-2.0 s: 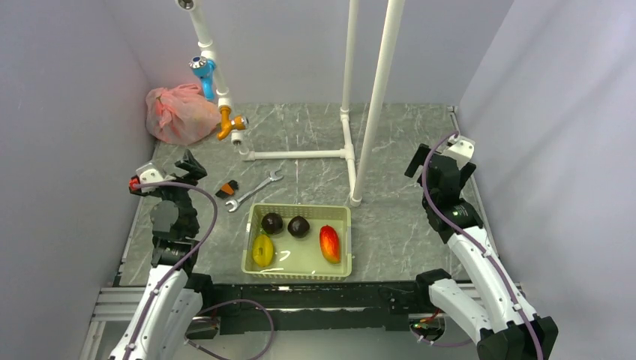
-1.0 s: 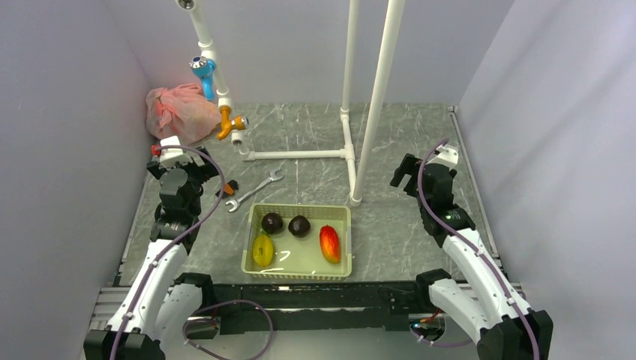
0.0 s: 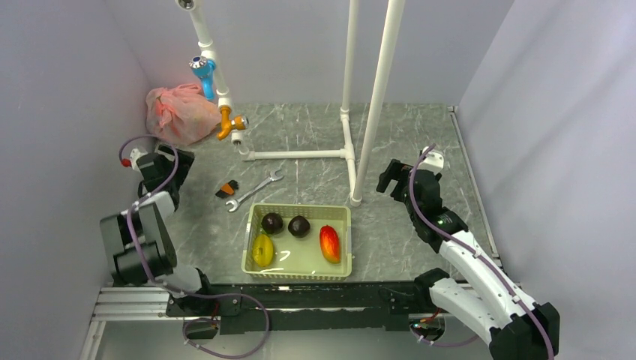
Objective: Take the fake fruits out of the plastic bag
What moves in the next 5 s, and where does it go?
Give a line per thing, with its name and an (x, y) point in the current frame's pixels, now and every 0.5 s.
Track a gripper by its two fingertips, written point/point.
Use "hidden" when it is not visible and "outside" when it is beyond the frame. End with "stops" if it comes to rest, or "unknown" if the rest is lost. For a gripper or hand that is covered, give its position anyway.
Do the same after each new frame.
pink plastic bag: (182, 113) (182, 113) (182, 113) (182, 115) (183, 158) (189, 185) (190, 195) (193, 197) (197, 199) stops
robot's left gripper: (181, 174)/(191, 153) (169, 137)/(177, 118) (172, 129)/(178, 116) (179, 131)/(179, 130) (173, 167)/(173, 167) (181, 212)/(181, 212) (180, 231)/(189, 212) (164, 219)/(183, 199) (146, 186)/(173, 172) (138, 189)/(165, 177) (165, 192)/(168, 191)
robot's right gripper: (383, 175)/(410, 183) (387, 175)/(415, 184) (385, 175)/(414, 184) (385, 175)/(413, 184) (382, 173)/(411, 181) (381, 171)/(410, 178) (380, 180)/(408, 186) (366, 198)/(393, 201) (346, 219)/(367, 213) (292, 253)/(307, 231) (246, 236)/(266, 215)

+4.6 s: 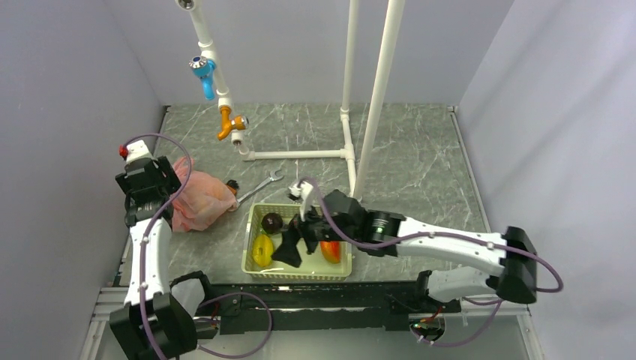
pink plastic bag: (198, 200) (201, 202) (204, 205) (207, 206) stops
robot's left gripper: (141, 191)/(167, 180) (169, 192)/(169, 192) (184, 195)/(184, 195) (184, 197)/(198, 194) (175, 199)/(192, 194) (180, 202)/(189, 198) (185, 200)/(190, 198) (181, 201)/(181, 201) (170, 204)/(170, 204) stops
robot's right gripper: (272, 254)/(288, 231) (246, 236)/(268, 216) (229, 214)/(252, 193) (213, 218)/(228, 197) (204, 213)/(216, 196) (200, 208)/(210, 194) (202, 210)/(212, 198) (217, 203)/(217, 203) (231, 204)/(232, 203) (203, 202)/(219, 181) (199, 212)/(214, 192)

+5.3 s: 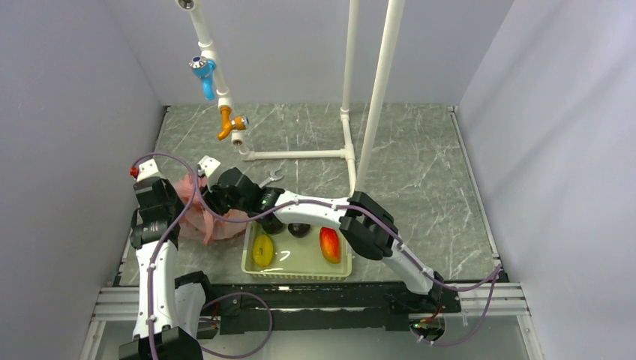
robot's left gripper: (174, 202)/(174, 202) (167, 207)/(167, 207) (165, 207)/(165, 207) (166, 208)/(166, 208) (166, 208)/(166, 208) (159, 213)/(171, 205) (166, 203)/(183, 191) (197, 190)/(206, 182) (200, 194)/(208, 184) (196, 188)/(196, 188) (157, 192)/(157, 192)
robot's right gripper: (204, 203)/(210, 196) (228, 205)/(229, 203) (205, 209)/(222, 184) (199, 209)/(211, 192) (220, 206)/(220, 206) (226, 207)/(226, 207) (226, 207)/(226, 207) (229, 210)/(229, 210) (229, 211)/(229, 211) (234, 214)/(234, 214) (245, 206)/(245, 206)

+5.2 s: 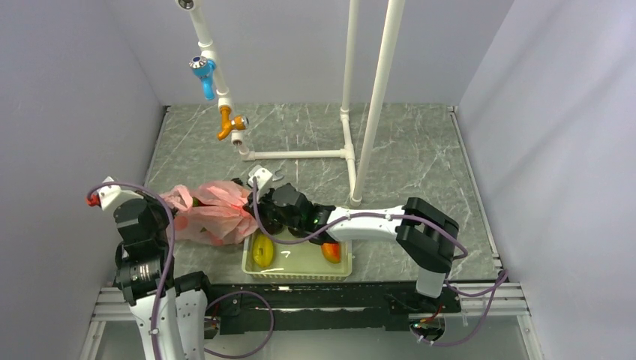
pink plastic bag: (210, 213) (209, 214) (210, 214) (213, 213) (209, 212) (196, 216) (191, 220) (188, 223) (188, 226) (197, 223) (201, 219)
robot's left gripper: (160, 200)/(160, 200) (151, 221)/(166, 205) (161, 206)/(191, 195) (169, 211)/(198, 204) (167, 200)/(167, 200) (128, 206)/(128, 206) (128, 216)/(128, 216) (129, 223)/(129, 223) (118, 243)/(118, 243) (163, 241)/(163, 241) (181, 243)/(181, 243)
robot's right gripper: (243, 207)/(244, 206) (220, 207)/(237, 189) (212, 214)/(231, 190) (215, 203)/(226, 190) (231, 198)/(231, 198) (244, 207)/(245, 204) (213, 201)/(234, 178) (206, 182)/(212, 177) (192, 145)/(192, 145) (201, 178)/(229, 161) (219, 184)/(250, 183)

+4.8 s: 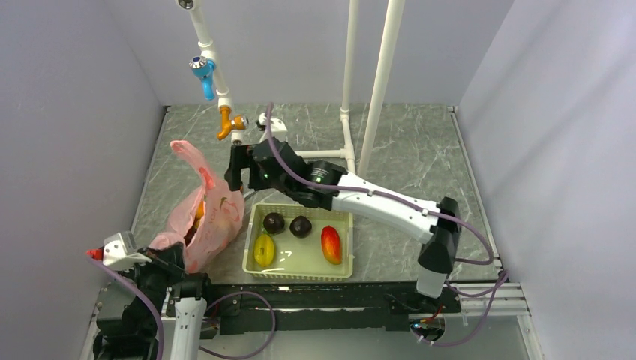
robot's left gripper: (180, 242)/(180, 242) (182, 244)/(182, 244) (163, 252)/(182, 247) (150, 230)/(182, 222) (161, 210)/(197, 204) (168, 172)/(188, 171) (160, 160)/(160, 160) (140, 163)/(177, 159) (152, 209)/(191, 203) (165, 196)/(202, 195) (159, 177)/(197, 175)
robot's right gripper: (226, 176)/(258, 172) (197, 215)/(228, 211) (217, 221)/(217, 221) (217, 224)/(217, 224) (225, 224)/(225, 224) (222, 227)/(222, 227) (224, 206)/(225, 206) (230, 205)/(230, 205) (234, 214)/(234, 214) (230, 215)/(246, 205) (211, 225)/(225, 201)

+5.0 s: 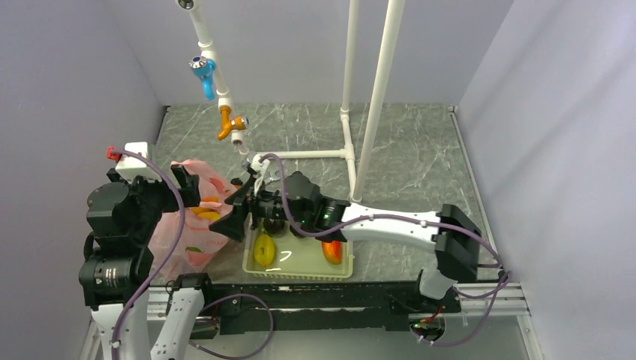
robot's left gripper: (158, 177)/(197, 175) (167, 165)/(193, 165) (180, 158)/(180, 158) (177, 144)/(177, 144) (176, 150)/(176, 150) (183, 151)/(183, 151) (164, 179)/(200, 175) (176, 219)/(210, 214) (143, 215)/(183, 211) (171, 208)/(209, 217) (180, 212)/(180, 212)
robot's right gripper: (210, 225)/(225, 201) (201, 222)/(213, 201) (186, 217)/(186, 217) (166, 296)/(166, 292) (186, 238)/(213, 214) (193, 209)/(226, 200) (227, 209)/(227, 209) (226, 195)/(226, 195) (213, 191)/(224, 184) (209, 198)/(226, 172) (193, 178)/(201, 161)

